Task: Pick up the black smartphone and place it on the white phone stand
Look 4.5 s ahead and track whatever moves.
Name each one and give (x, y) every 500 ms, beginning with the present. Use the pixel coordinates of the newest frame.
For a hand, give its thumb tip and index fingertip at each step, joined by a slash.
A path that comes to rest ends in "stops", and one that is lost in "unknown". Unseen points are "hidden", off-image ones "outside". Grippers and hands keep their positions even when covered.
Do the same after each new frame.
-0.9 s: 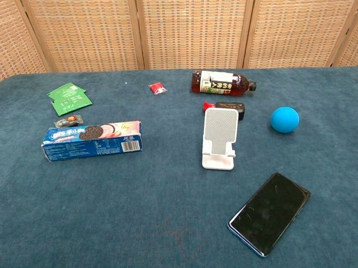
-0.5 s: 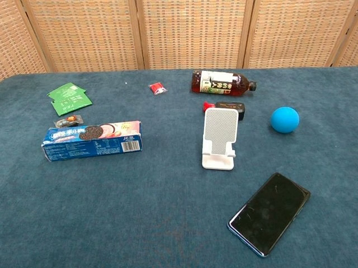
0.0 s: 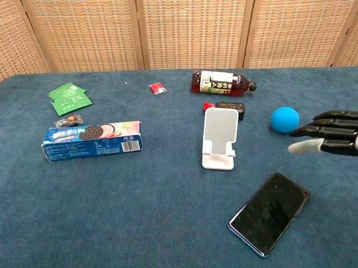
black smartphone: (269, 214) (269, 214) (275, 215) (281, 188) (258, 113) (235, 96) (231, 107) (229, 112) (227, 113) (222, 117)
silver five-fingered robot hand: (357, 197)/(289, 149) (324, 238)/(240, 192) (307, 241)/(236, 204) (302, 215)/(238, 183) (276, 132)/(216, 117) (247, 121)/(196, 116) (242, 132)/(195, 132) (241, 136)/(195, 139) (245, 133)/(196, 136) (251, 124)/(196, 124)

